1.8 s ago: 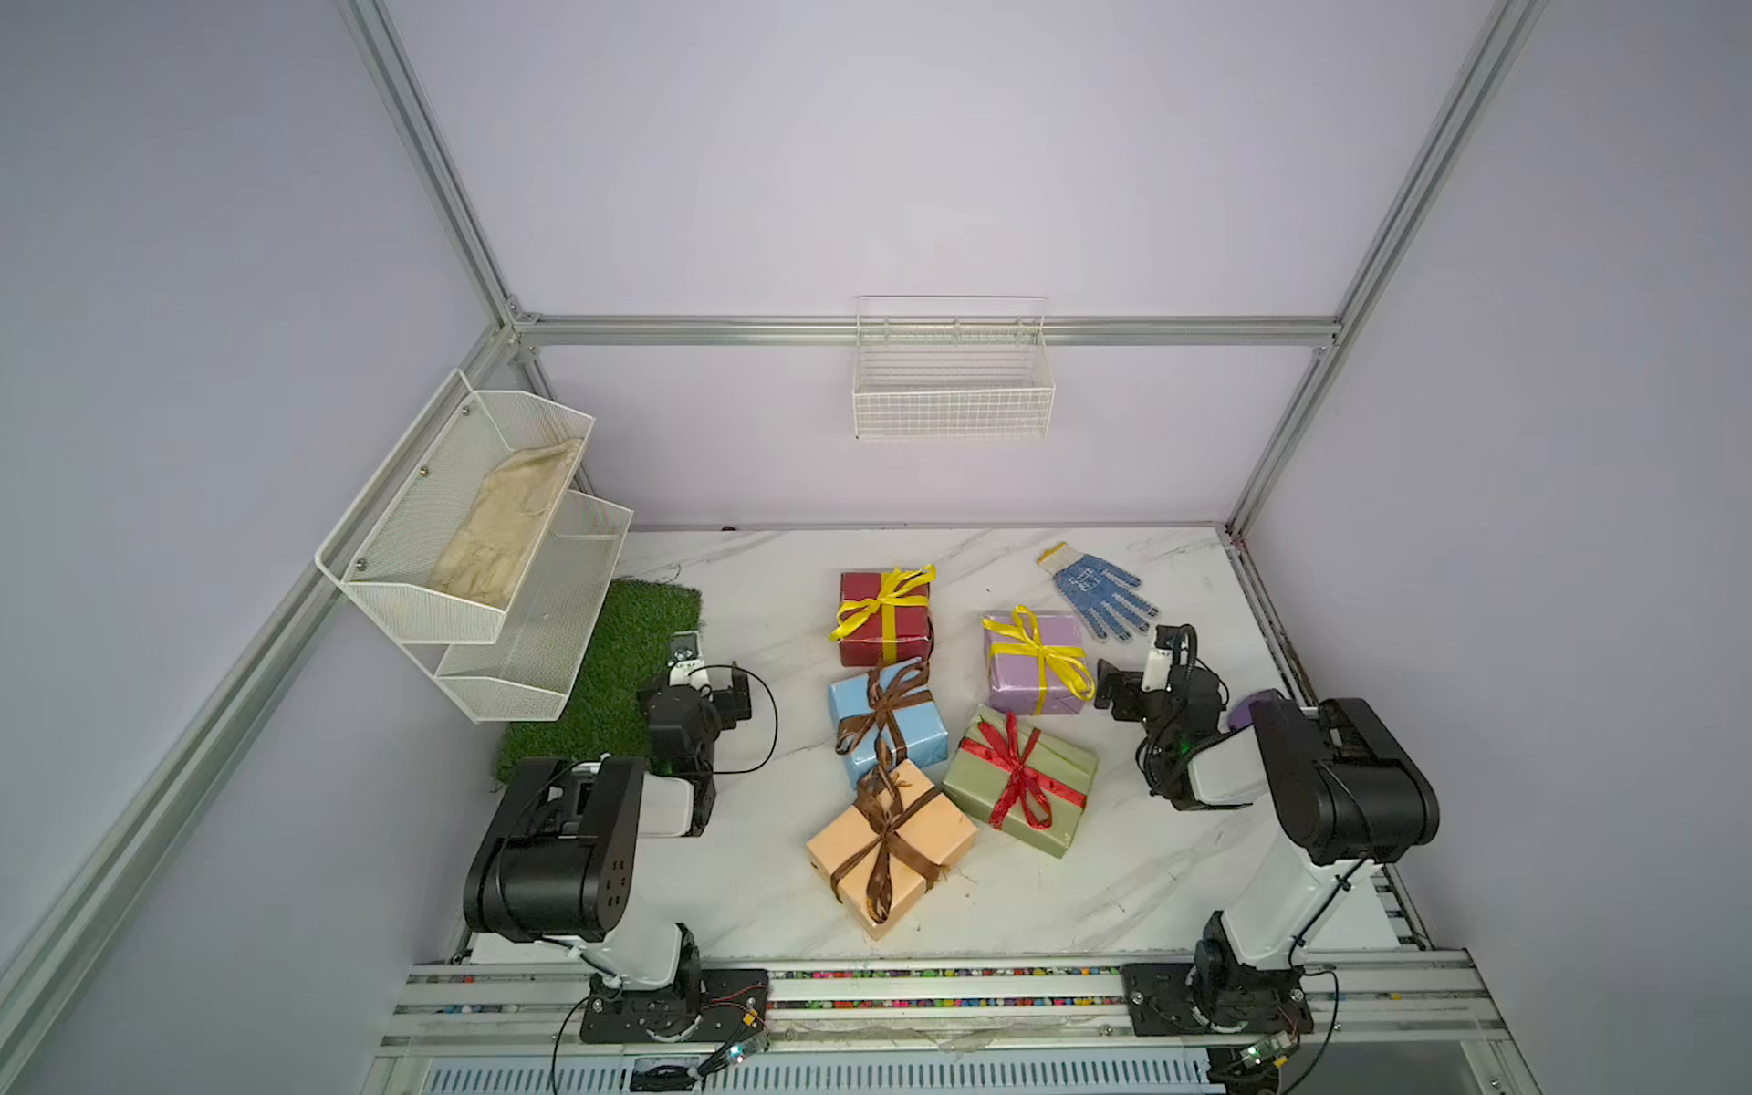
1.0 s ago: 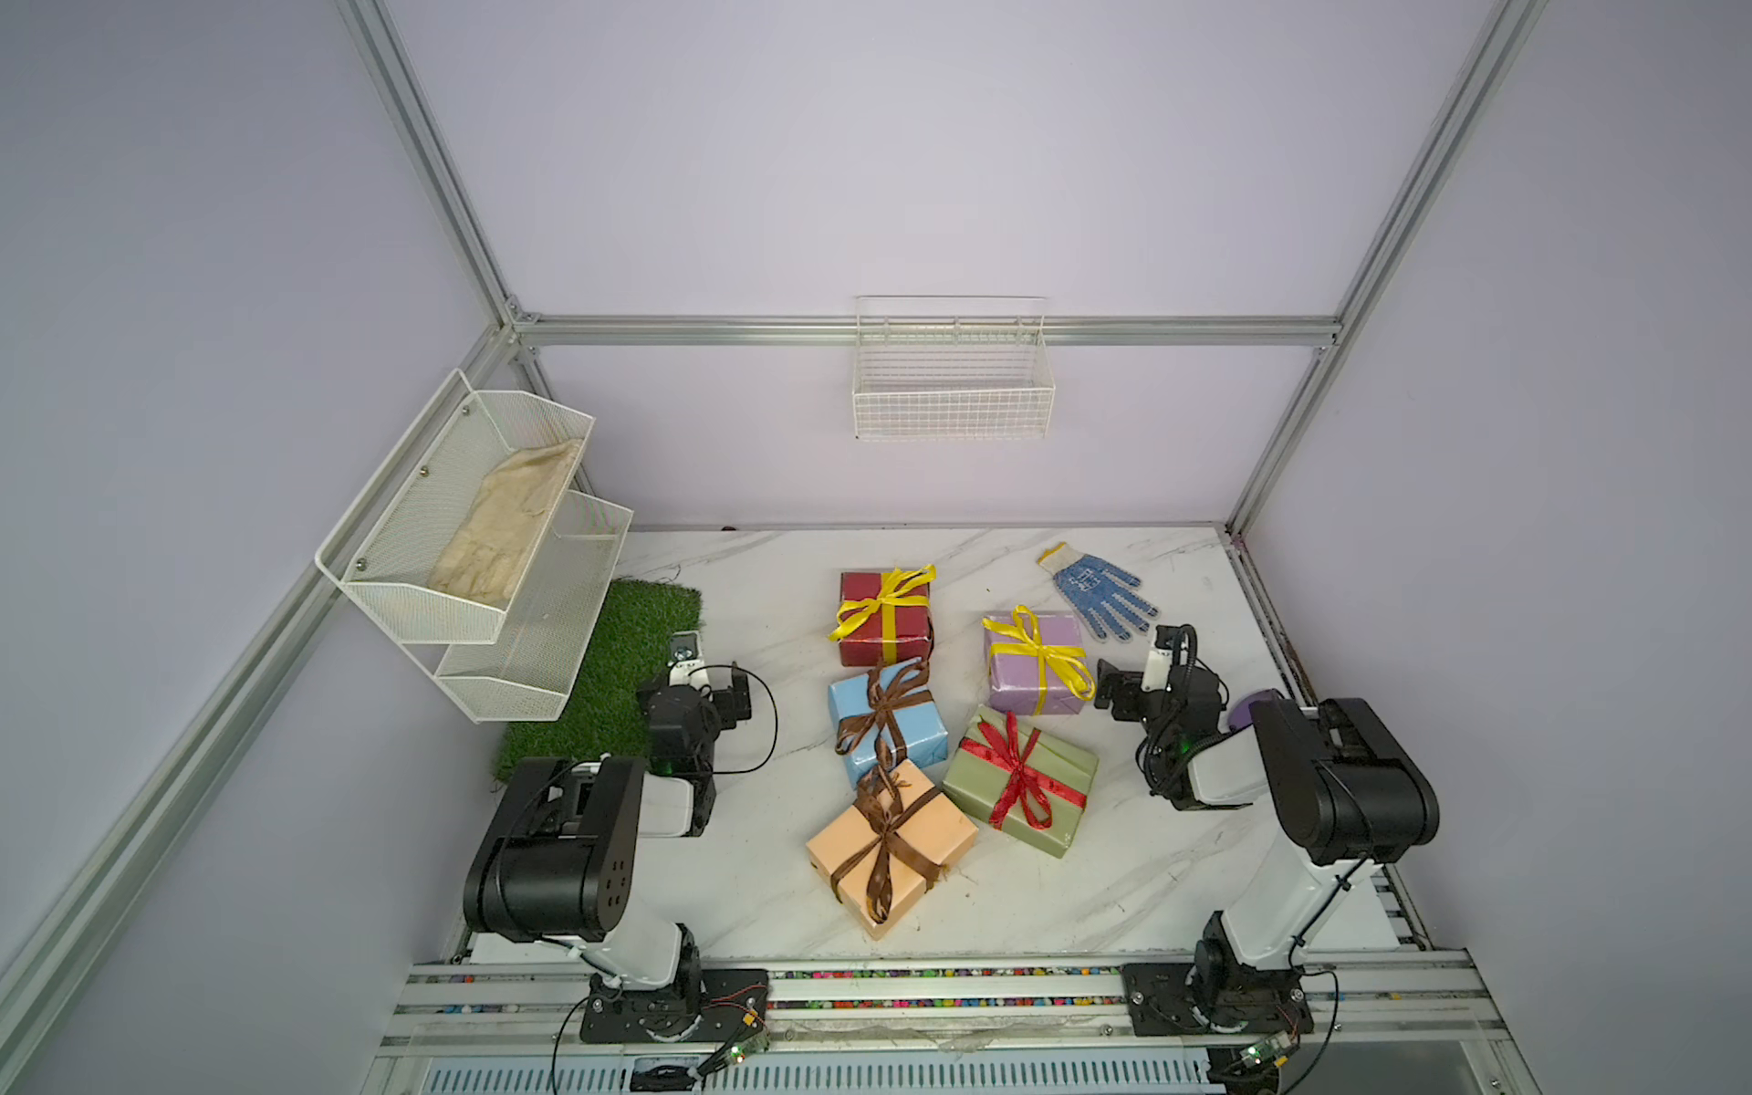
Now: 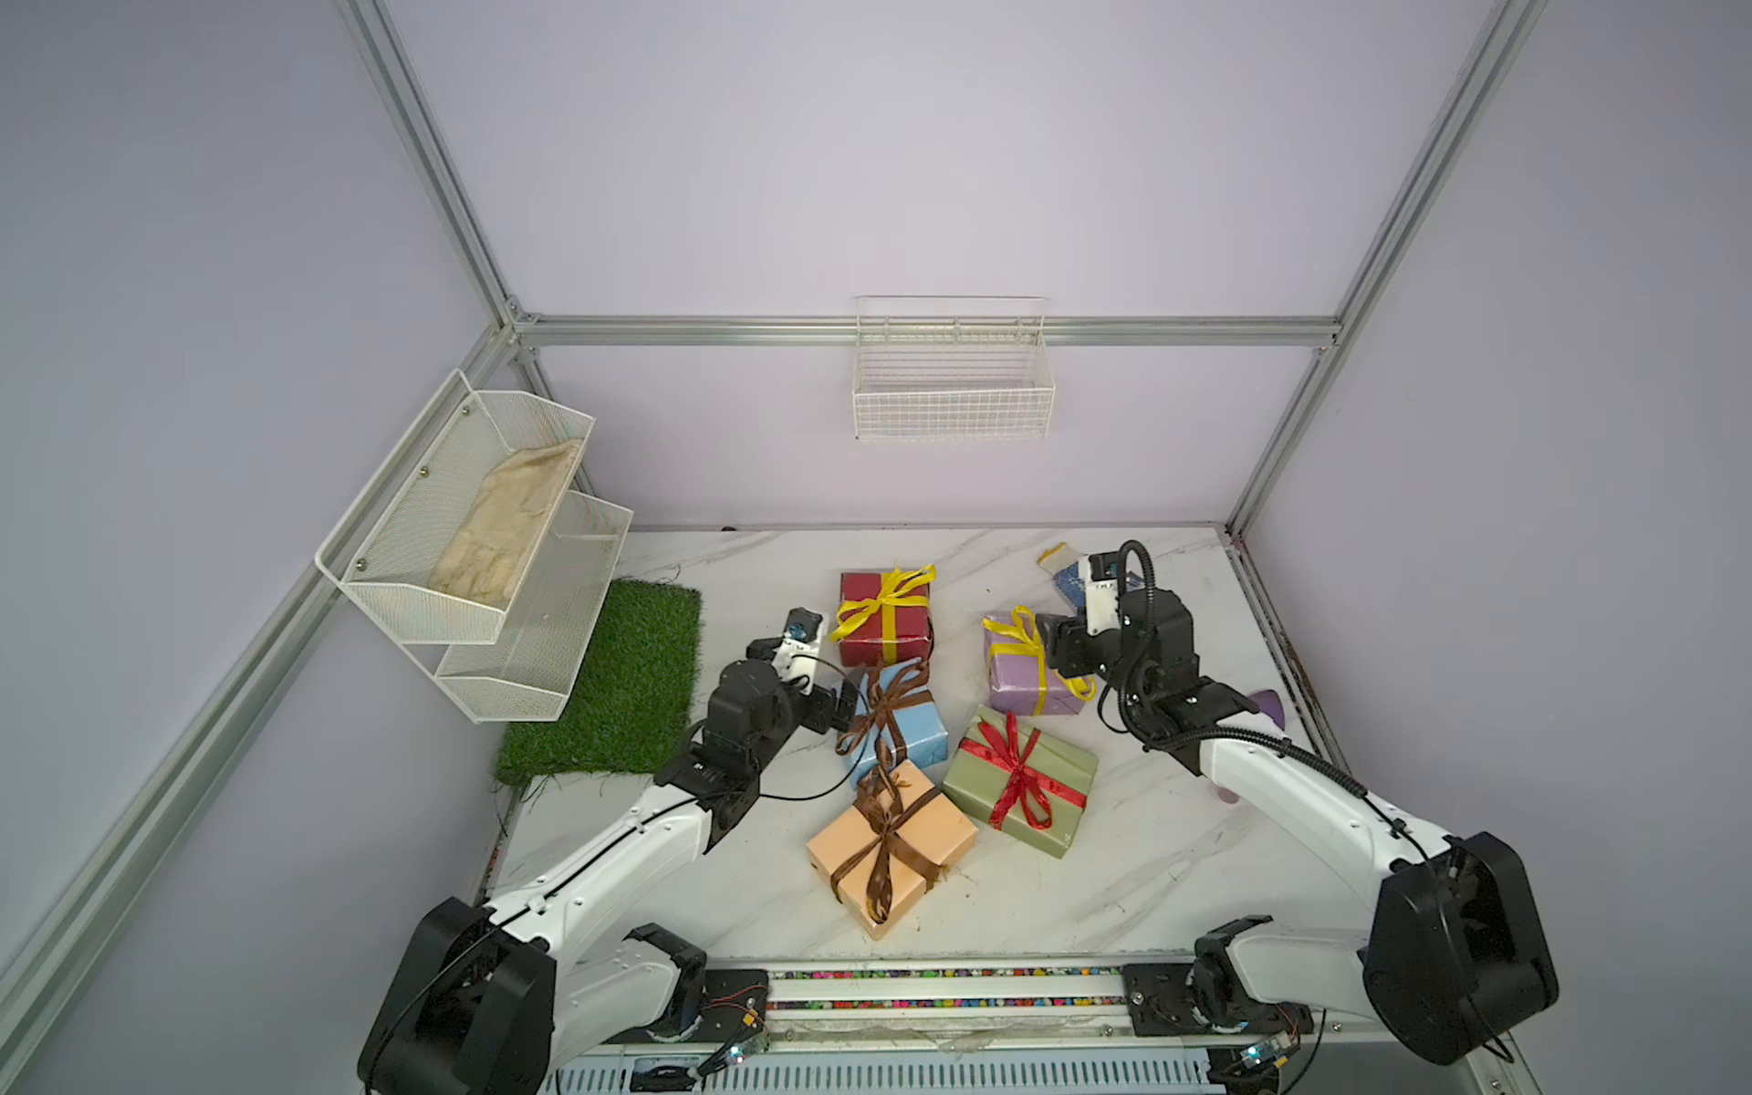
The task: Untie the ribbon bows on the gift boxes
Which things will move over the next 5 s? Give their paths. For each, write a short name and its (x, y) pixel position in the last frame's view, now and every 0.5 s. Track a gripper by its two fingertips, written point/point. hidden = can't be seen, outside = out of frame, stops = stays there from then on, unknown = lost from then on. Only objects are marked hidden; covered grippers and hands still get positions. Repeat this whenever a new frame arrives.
red ribbon: (1021, 775) (1021, 775) (1021, 775) (1021, 776) (1021, 777) (1021, 775) (1021, 753) (1021, 736) (1025, 739) stops
robot's left gripper: (798, 639)/(862, 667) (907, 730)/(943, 769) (949, 742)/(972, 768) (961, 748)/(977, 765) (972, 763)/(979, 771) (986, 758)/(987, 759) stops
robot's right gripper: (1039, 617)/(1079, 611) (982, 706)/(1001, 698) (982, 724)/(997, 719) (978, 734)/(989, 730) (986, 729)/(986, 729) (985, 719)/(986, 719) (991, 655)/(992, 655) (1005, 579)/(1006, 579) (1018, 582)/(1019, 582) (1061, 619)/(1094, 621) (1044, 711)/(1067, 711)

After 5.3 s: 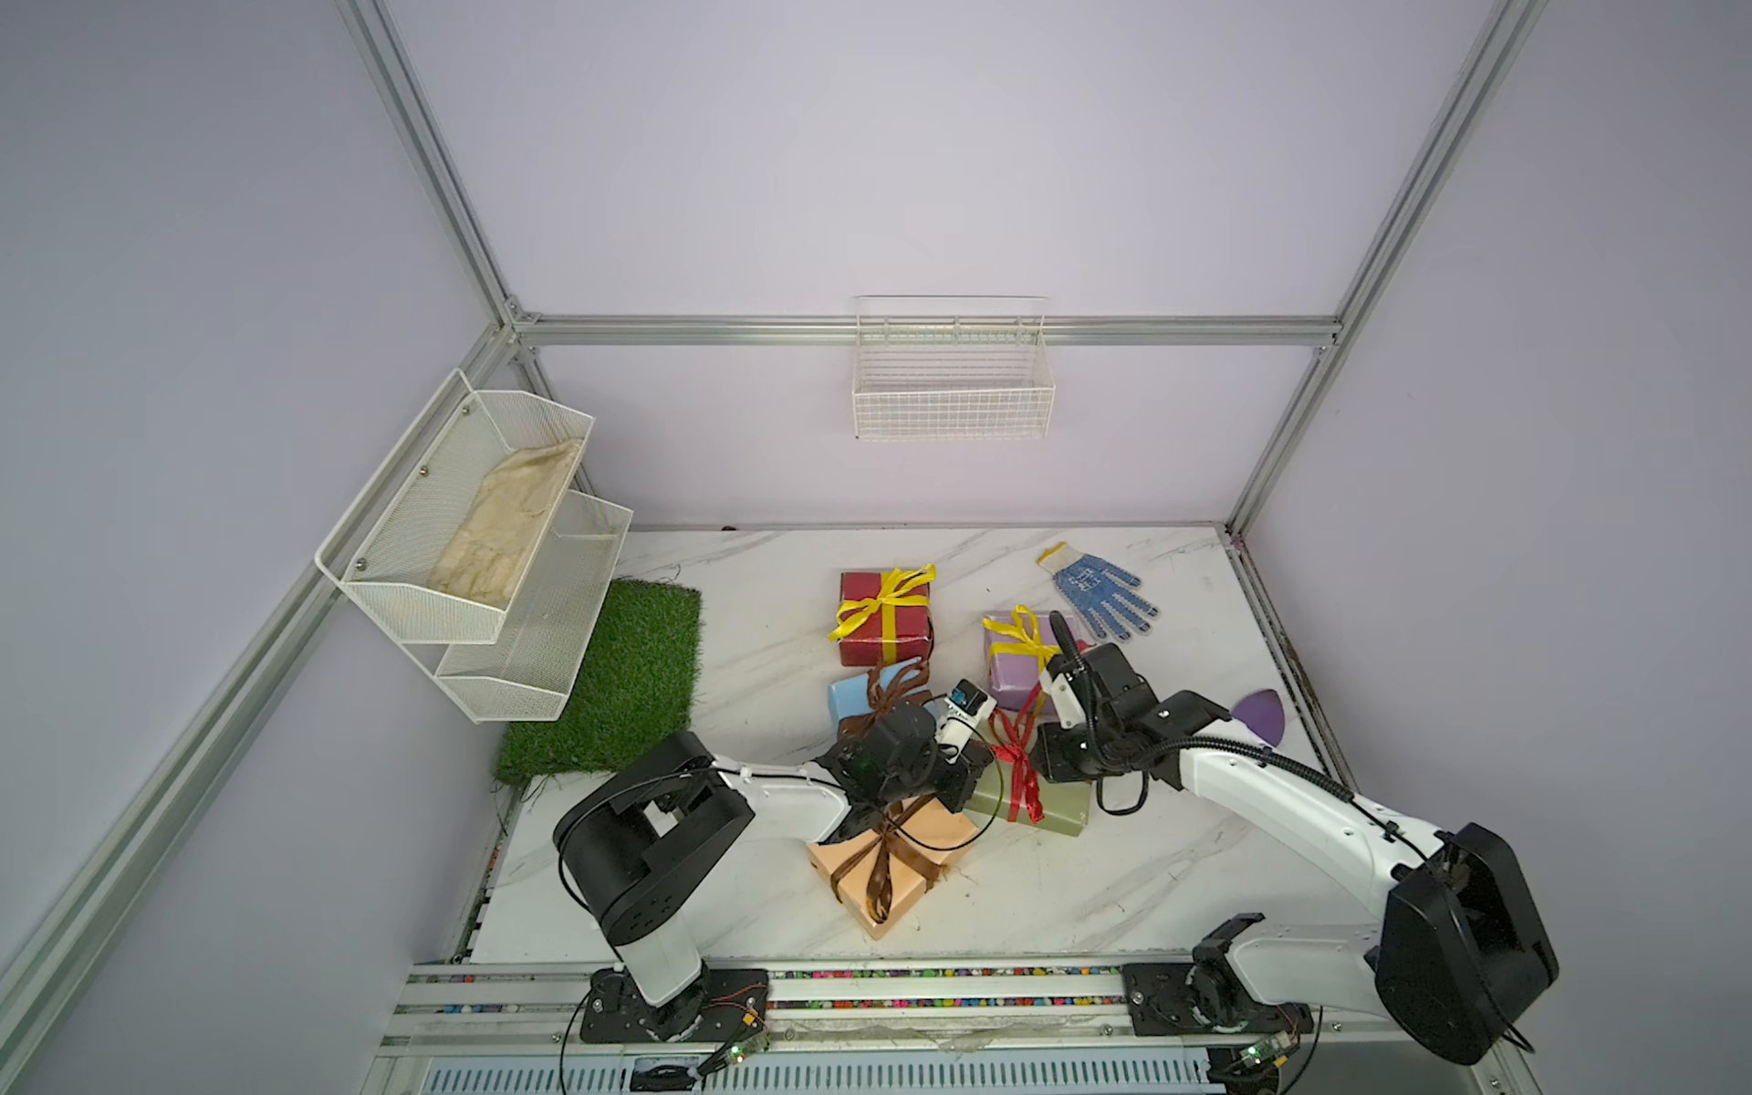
robot's left gripper: (993, 759)/(994, 759) (993, 759)/(993, 759) (993, 758)/(993, 759) (994, 756)/(994, 757) (994, 755)/(994, 755) (1003, 763)/(1007, 767) (1019, 765)/(1033, 780) (1013, 759)/(1031, 774) (1025, 763)/(1038, 774) (1033, 777)/(1034, 778) (1030, 855)/(1030, 856)
robot's right gripper: (1031, 760)/(1046, 759) (1024, 769)/(1038, 769) (1033, 771)/(1034, 771) (1076, 743)/(1077, 743) (1105, 733)/(1127, 734) (1063, 751)/(1099, 751) (1041, 768)/(1073, 768) (1040, 764)/(1069, 765) stops

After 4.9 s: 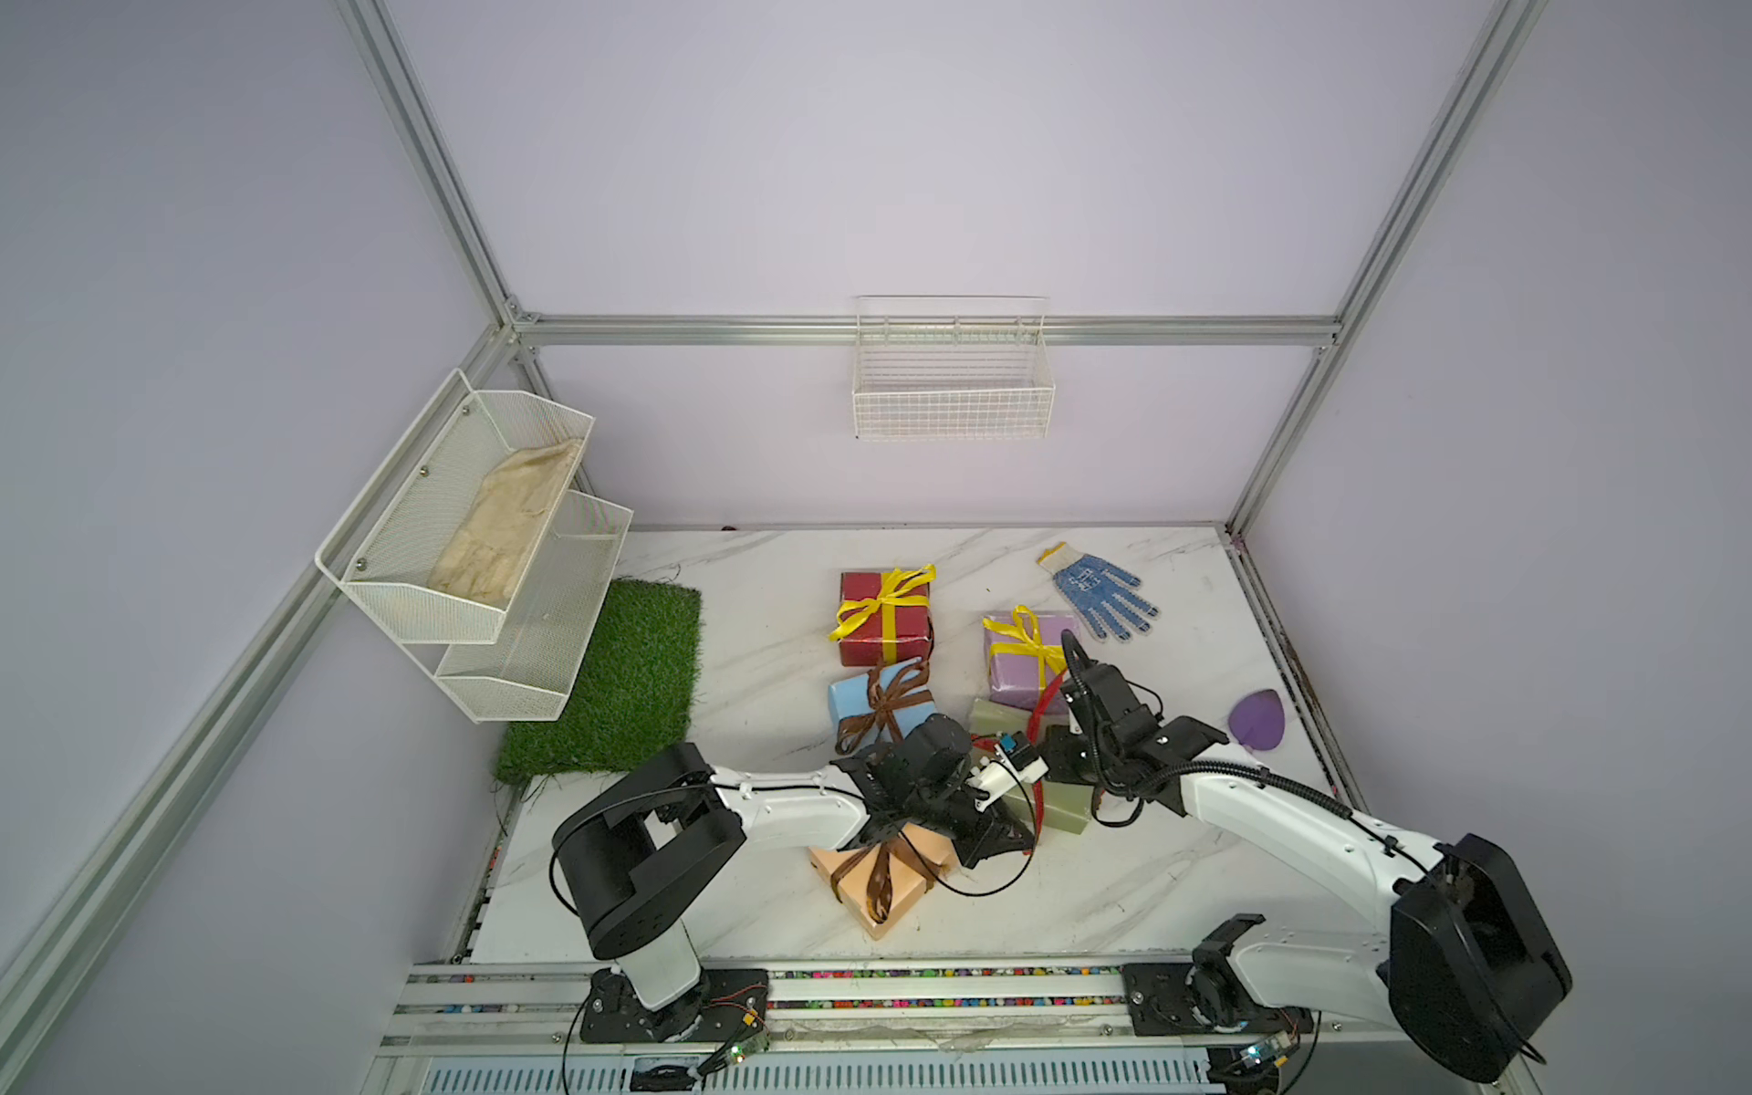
red ribbon: (1038, 756) (1032, 769) (1032, 780) (1032, 780) (1032, 780) (1035, 780) (1048, 783) (1040, 786) (1029, 805) (1035, 819) (1035, 819)
robot's left gripper: (1034, 845)/(1034, 846) (1018, 871)/(1027, 893) (1004, 769)/(1029, 792) (974, 731)/(994, 743) (994, 743)/(1005, 751) (1000, 744)/(1003, 746) (1004, 741)/(1004, 741) (1001, 736)/(1002, 736) (996, 726)/(998, 727) (1004, 700)/(1006, 701) (988, 726)/(988, 726)
robot's right gripper: (1041, 755)/(1066, 757) (1039, 751)/(1064, 754) (1041, 754)/(1062, 757) (1038, 755)/(1055, 756) (1031, 758)/(1048, 759) (1034, 759)/(1041, 759) (1045, 745)/(1046, 745) (1035, 772)/(1036, 771) (1024, 787)/(1038, 785) (1024, 752)/(1050, 745) (1008, 746)/(1035, 736)

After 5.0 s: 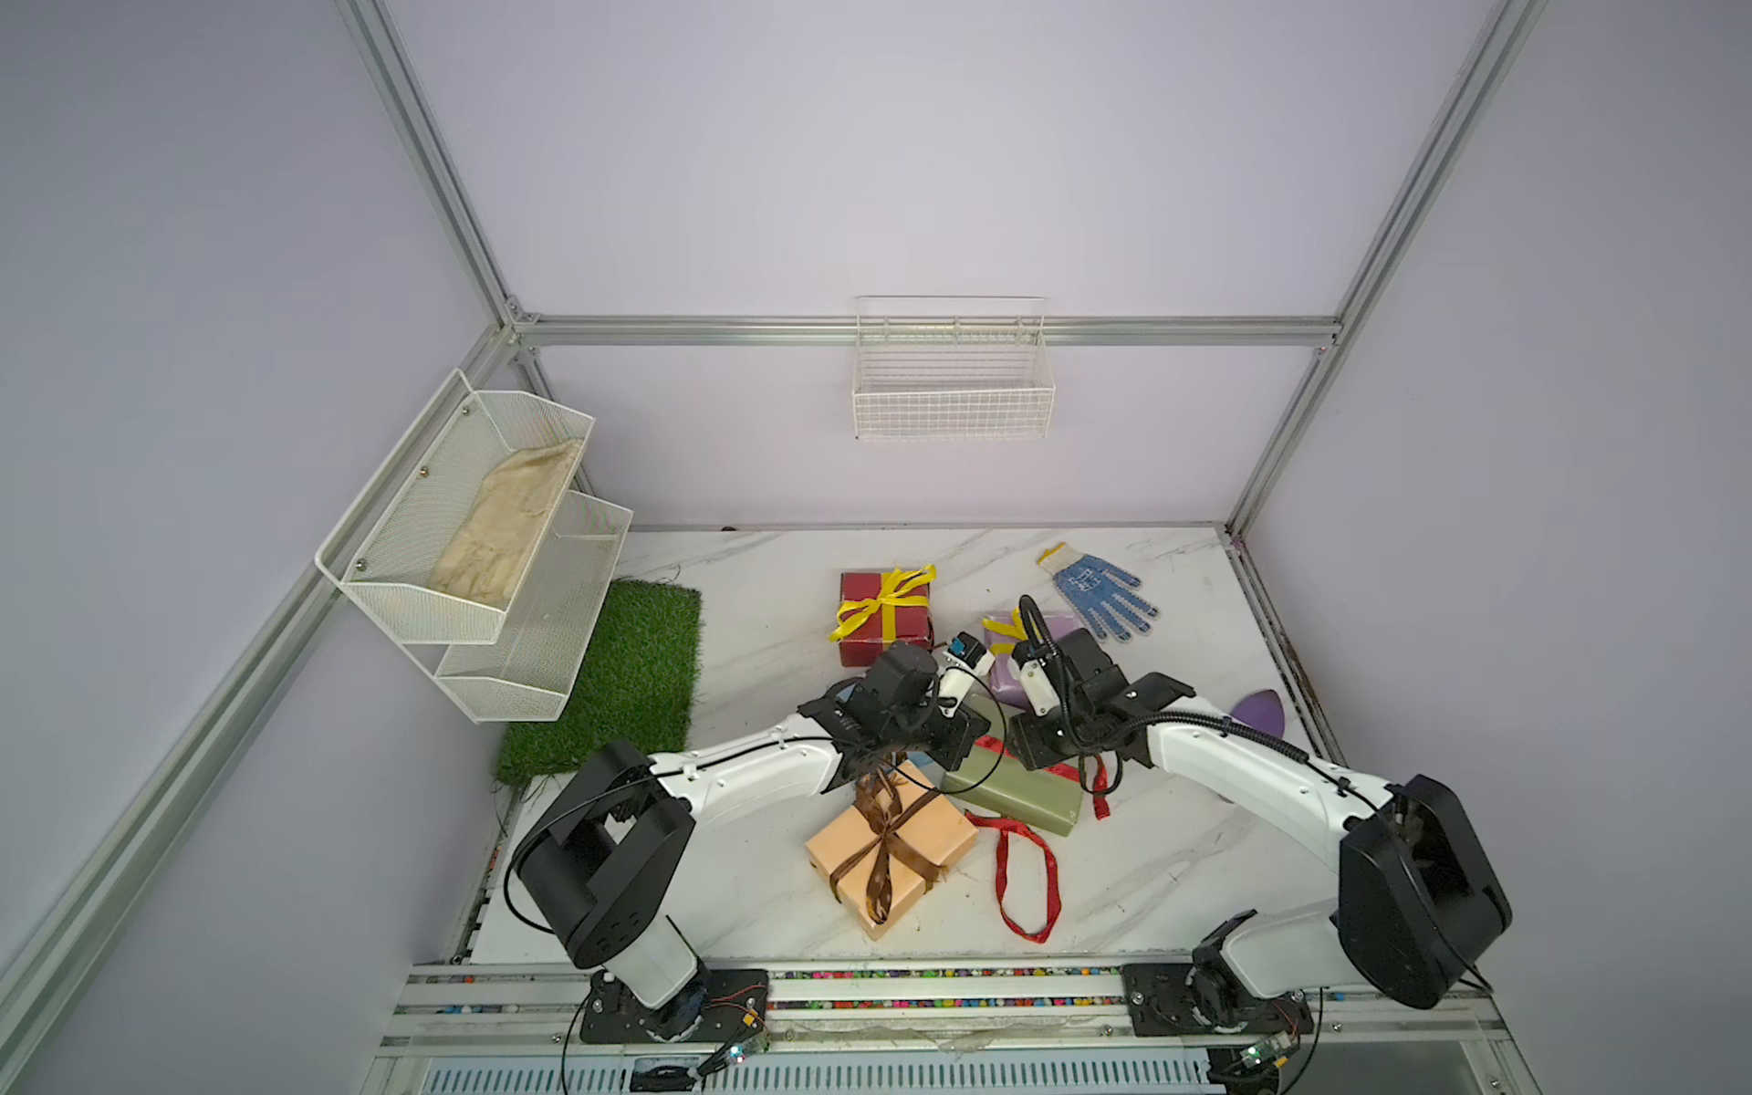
red ribbon: (1035, 819) (1035, 819) (1035, 819) (1034, 820) (1033, 823) (1032, 824) (1032, 824) (1032, 788) (1032, 727) (1032, 666) (1068, 594)
robot's left gripper: (988, 726)/(988, 726) (980, 732)/(980, 732) (976, 733)/(977, 734) (961, 730)/(961, 730) (957, 738)/(957, 738) (950, 741)/(950, 742) (965, 747)/(965, 748) (984, 763)/(984, 764) (981, 753)/(982, 753) stops
robot's right gripper: (1008, 746)/(1035, 736) (1001, 746)/(1026, 736) (996, 752)/(1020, 740) (993, 756)/(1016, 743) (988, 766)/(1012, 751) (988, 761)/(1001, 752) (990, 755)/(991, 755) (992, 721)/(993, 721) (992, 652)/(993, 652) (1017, 545)/(1017, 544) (1070, 392)/(1071, 392)

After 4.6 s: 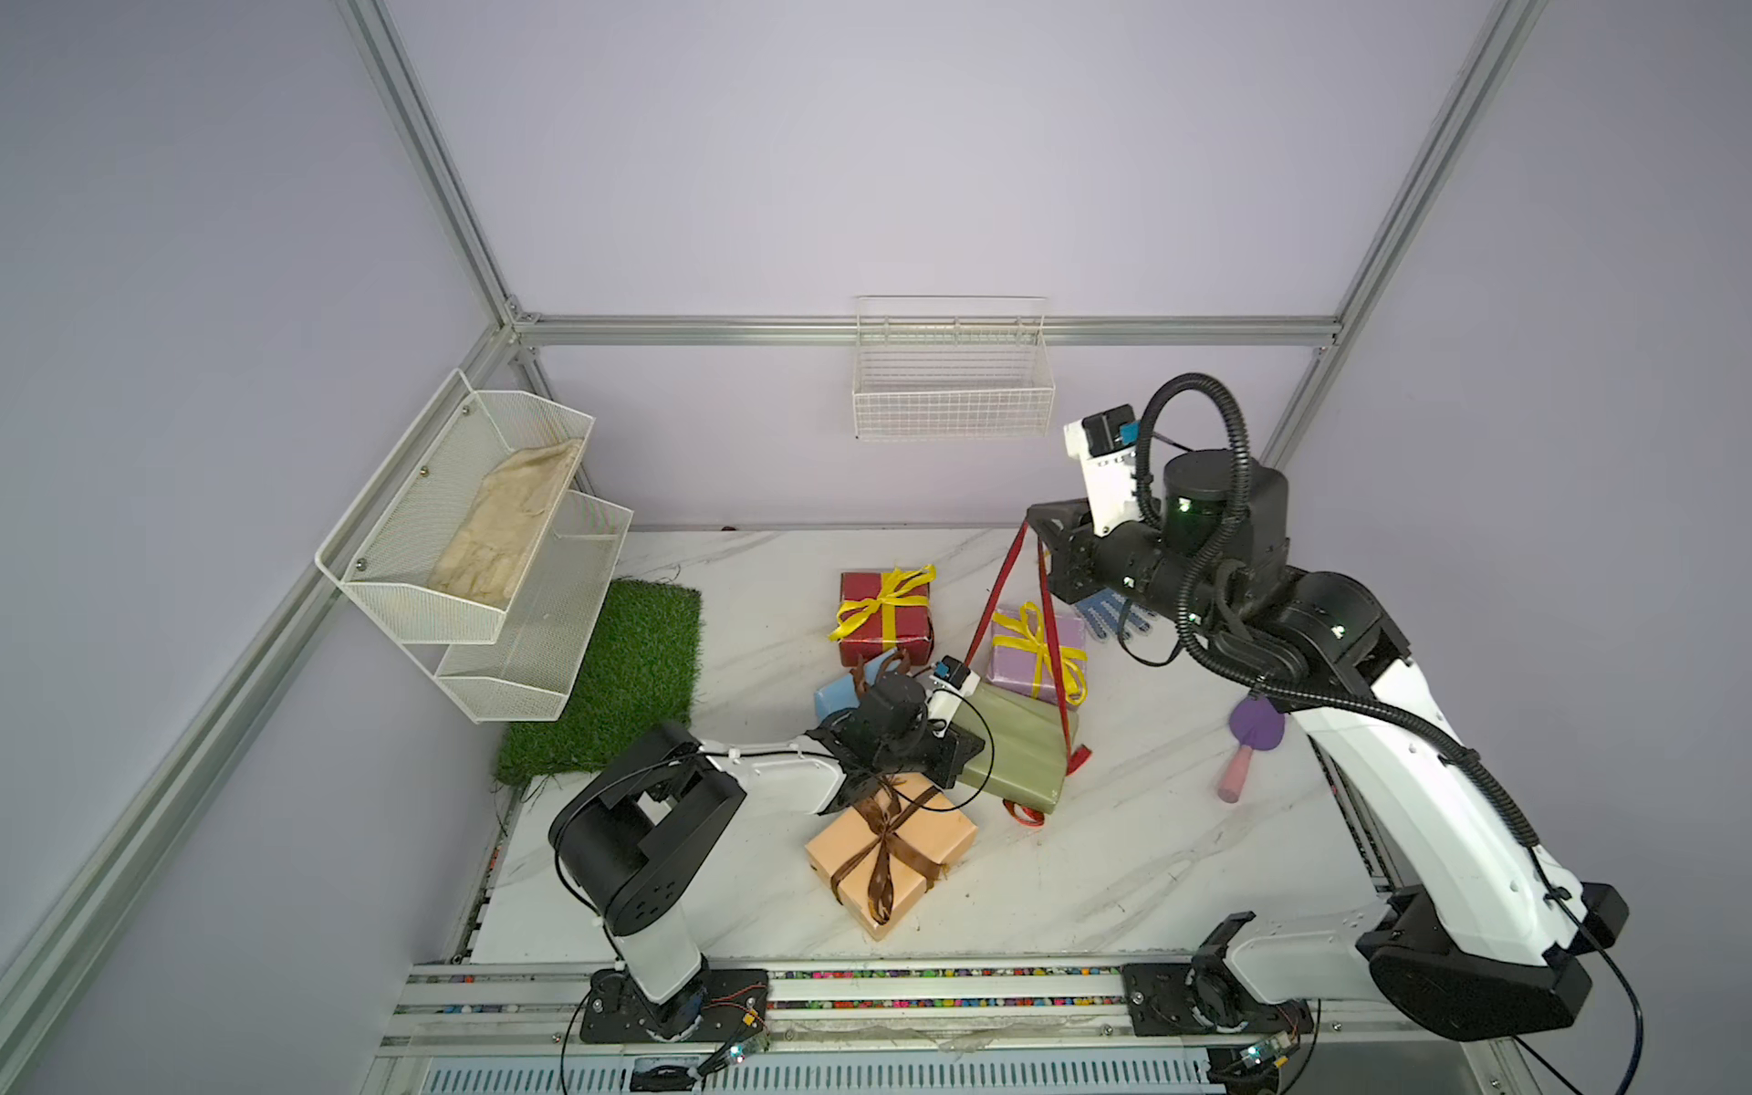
red ribbon: (1032, 654) (1077, 580) (1123, 505) (1180, 463) (1254, 487) (1200, 565) (1161, 652) (1156, 686) (1139, 701) (1133, 707) (1131, 712)
robot's left gripper: (982, 746)/(983, 746) (985, 744)/(985, 744) (986, 743)/(986, 743) (991, 736)/(992, 737) (993, 733)/(993, 734) (987, 735)/(987, 735) (977, 708)/(978, 709) (963, 700)/(964, 700) (968, 707)/(968, 708) (983, 672)/(983, 673) (988, 654)/(992, 656)
robot's right gripper: (1030, 513)/(1031, 513) (1091, 370)/(1092, 369) (1226, 239)/(1227, 239) (1332, 160)/(1334, 159) (1403, 173)/(1406, 172) (1291, 304)/(1293, 304) (1340, 421)/(1342, 421) (1240, 498)/(1241, 498) (1162, 614)/(1163, 614) (1141, 647)/(1162, 651) (1115, 635)/(1149, 641)

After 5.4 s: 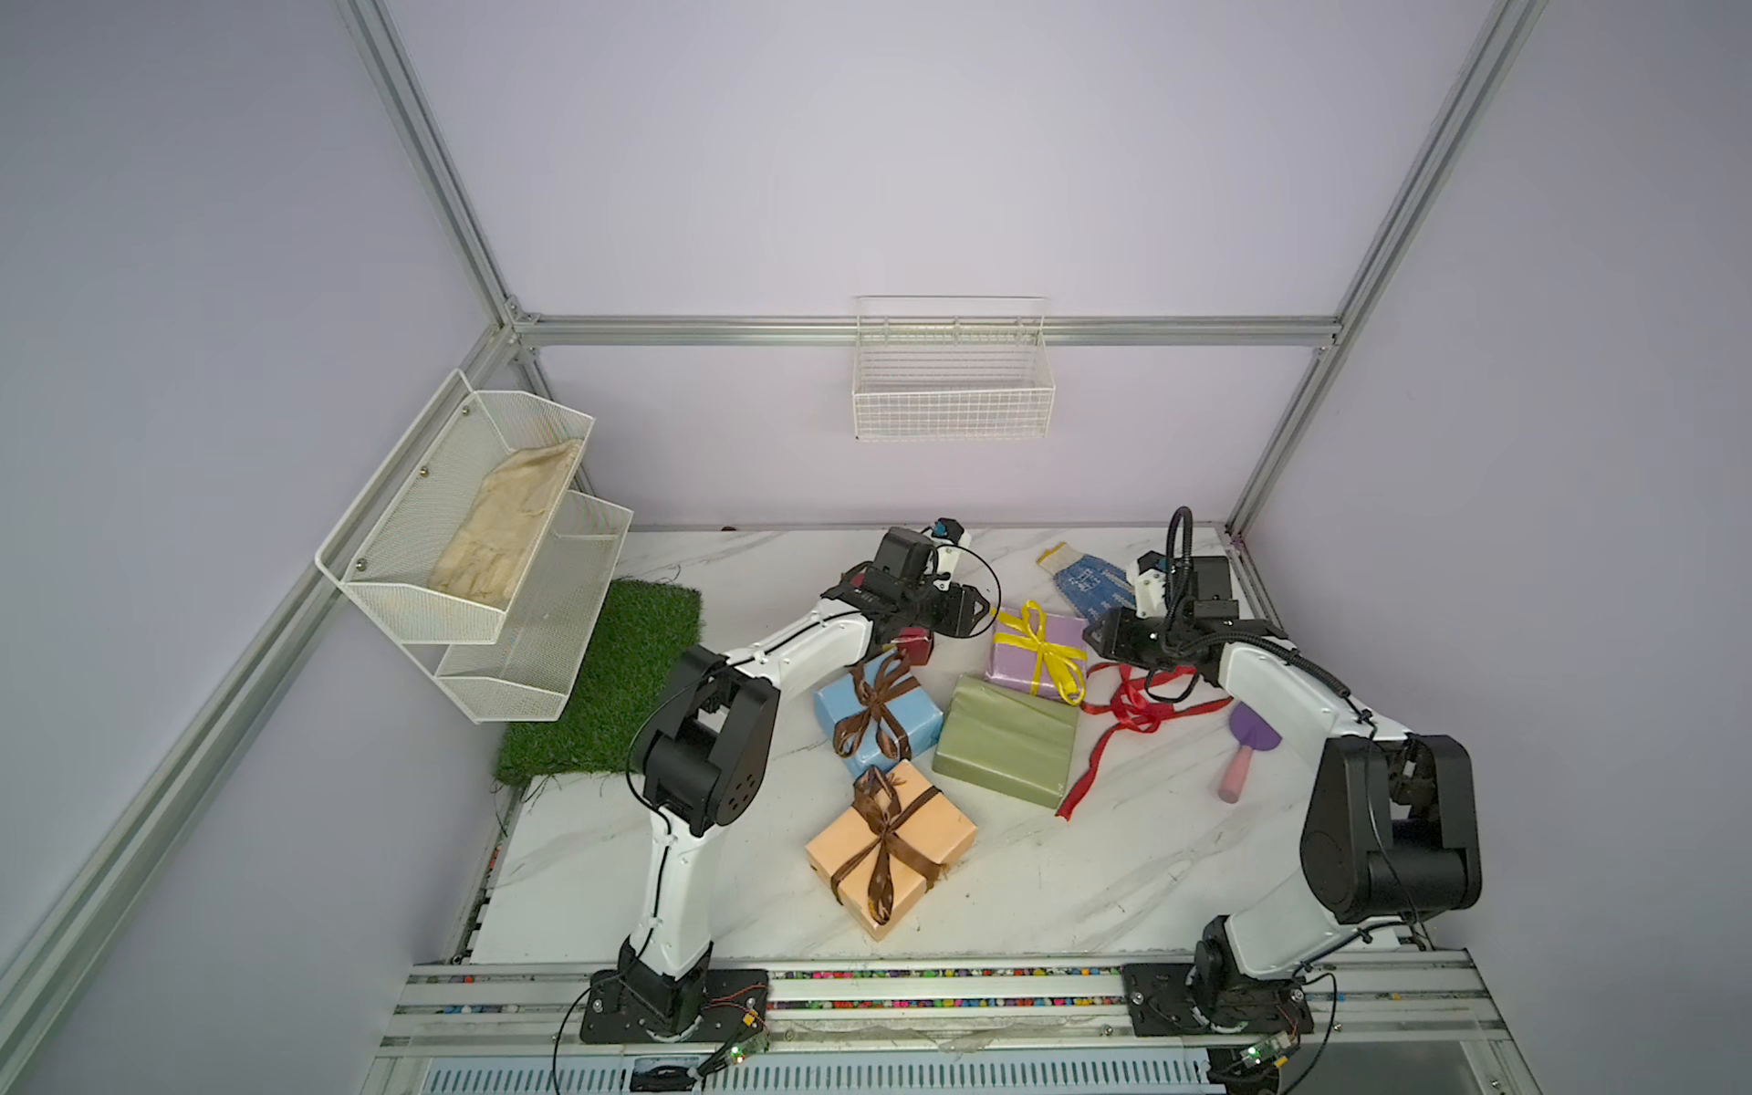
yellow ribbon: (1040, 649) (1040, 649) (1033, 649) (1028, 647) (1024, 646) (1020, 642) (1009, 629) (1003, 625) (995, 624) (994, 633) (980, 638)
robot's left gripper: (966, 601)/(991, 608) (978, 611)/(1004, 617) (984, 608)/(1008, 612) (987, 611)/(999, 613) (981, 609)/(986, 610) (980, 581)/(981, 582) (969, 535)/(970, 535) (933, 526)/(934, 527) (896, 520)/(897, 521) (887, 528)/(891, 529) (861, 556)/(866, 557)
robot's right gripper: (1085, 633)/(1107, 640) (1069, 644)/(1088, 650) (1058, 642)/(1073, 647) (1052, 642)/(1068, 646) (1050, 641)/(1068, 646) (1050, 640)/(1069, 645) (1048, 639)/(1067, 644) (1048, 639)/(1067, 644) (1047, 639)/(1066, 644) (1048, 638)/(1067, 642) (1024, 628)/(1046, 628)

